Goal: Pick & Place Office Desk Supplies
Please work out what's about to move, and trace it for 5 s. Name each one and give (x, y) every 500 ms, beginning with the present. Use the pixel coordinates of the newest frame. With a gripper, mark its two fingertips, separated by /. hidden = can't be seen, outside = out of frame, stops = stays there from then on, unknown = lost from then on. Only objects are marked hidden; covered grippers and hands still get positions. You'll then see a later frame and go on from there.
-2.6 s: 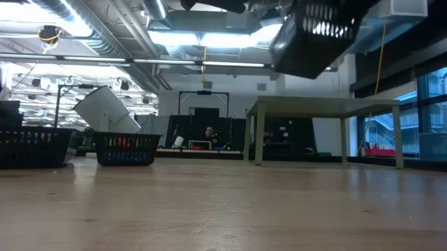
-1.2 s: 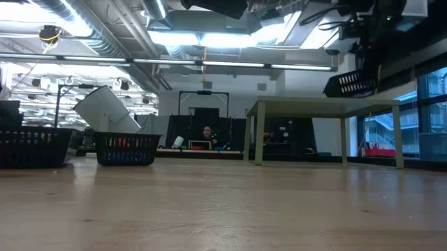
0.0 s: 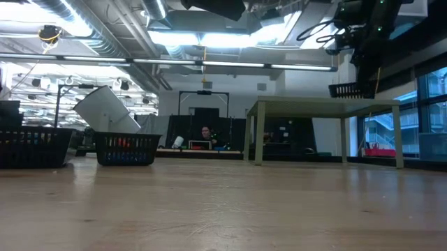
black basket with colorful supplies: (127, 149) (127, 149) (127, 149) (127, 149) (127, 149) (127, 149) (127, 149) (133, 119) (187, 74) (231, 61) (249, 68)
robot's left gripper: (239, 17)/(242, 12) (239, 17)/(242, 11) (219, 43)/(224, 38) (144, 99)/(149, 98) (135, 106)/(139, 107) (132, 127)/(135, 133) (132, 141)/(133, 148) (122, 136)/(121, 136) (178, 56)/(178, 56) (249, 47)/(249, 47) (264, 64)/(264, 64)
robot's right gripper: (358, 87)/(357, 88) (361, 86)/(359, 85) (345, 75)/(343, 78) (323, 58)/(318, 61) (321, 44)/(315, 50) (328, 31)/(319, 39) (334, 24)/(322, 34) (330, 28)/(321, 37) (337, 19)/(327, 30) outside/(350, 9) outside/(354, 6)

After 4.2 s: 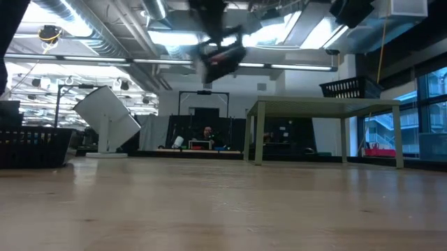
black basket with colorful supplies: (221, 56) (238, 63) (256, 70) (269, 77) (275, 85) (277, 87) (277, 87) (281, 88) (285, 89) (289, 89) (300, 88)
robot's left gripper: (216, 50)/(216, 50) (259, 51)/(259, 51) (269, 67)/(270, 67) (272, 74)/(272, 74) (271, 75)/(273, 75) (243, 46)/(246, 45) (204, 41)/(205, 41) (199, 13)/(200, 13) outside outside outside
robot's right gripper: (349, 7)/(337, 21) outside/(354, 5) outside/(355, 7) outside/(356, 10) outside/(356, 11) (330, 21)/(325, 26) (295, 55)/(291, 52) (285, 77)/(283, 76) (284, 86)/(284, 86) (295, 91)/(295, 91) (307, 86)/(307, 86)

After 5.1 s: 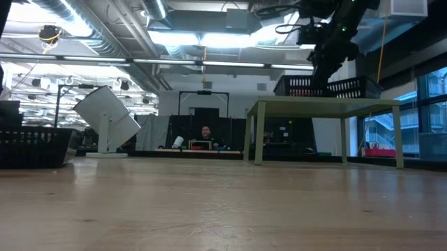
robot's right gripper: (311, 88)/(310, 88) (311, 84)/(308, 84) (336, 72)/(337, 73) (343, 77)/(346, 77) (345, 87)/(348, 86) (346, 89)/(347, 88) (364, 88)/(364, 87) (368, 83)/(368, 83) (371, 84)/(370, 84) (371, 84)/(370, 84) (368, 72)/(364, 72)

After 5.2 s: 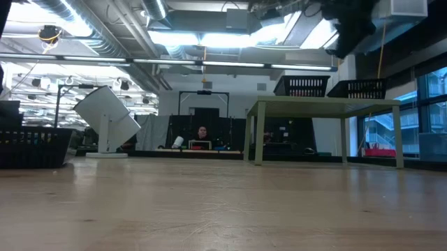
black basket with colorful supplies: (302, 88) (302, 88) (302, 88) (302, 88) (307, 88) (314, 89) stops
robot's left gripper: outside outside outside outside outside outside outside outside outside outside (23, 99)/(15, 99)
robot's right gripper: (341, 57)/(344, 58) (313, 73)/(320, 75) (307, 68)/(307, 73) (307, 67)/(304, 71) (305, 82)/(304, 83) (316, 84)/(316, 84) (324, 79)/(324, 79) (325, 78)/(323, 78) (328, 66)/(326, 66) (320, 51)/(317, 52) (313, 47)/(311, 49)

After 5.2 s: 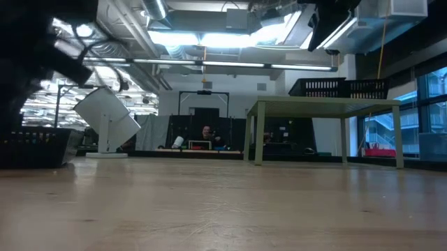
black slotted plastic basket: (34, 148) (36, 148) (112, 139) (187, 131) (216, 140) (217, 147) (215, 153) stops
robot's left gripper: (3, 129)/outside outside (95, 147)/(95, 147) (179, 142)/(179, 142) (203, 155)/(203, 156) (204, 153)/(205, 153) (193, 118)/(195, 119) (136, 85)/(135, 88) (138, 45)/(141, 47) (149, 29)/(153, 30) (149, 29)/(153, 30)
robot's right gripper: (311, 47)/(310, 49) (311, 47)/(309, 49) (310, 46)/(308, 48) (310, 46)/(309, 48) (312, 47)/(310, 49) (312, 45)/(310, 48) (309, 46)/(308, 48) (273, 60)/(271, 63) (239, 59)/(233, 68) (224, 122)/(222, 124) (216, 137)/(215, 138)

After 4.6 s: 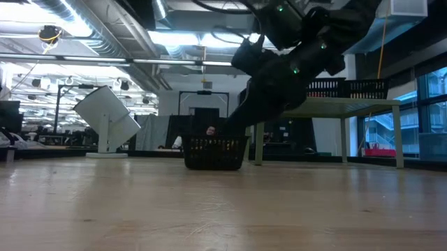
black slotted plastic basket: (215, 153) (215, 153) (221, 135) (227, 117) (251, 66) (268, 73) (277, 84) stops
robot's right gripper: (222, 127)/(220, 129) (215, 137)/(215, 137) (220, 151)/(220, 150) (226, 134)/(226, 134) (248, 49)/(248, 49) (273, 72)/(273, 72) (280, 83)/(280, 83) (281, 85)/(280, 85) (279, 71)/(278, 70) (291, 38)/(290, 41) (326, 36)/(325, 41)

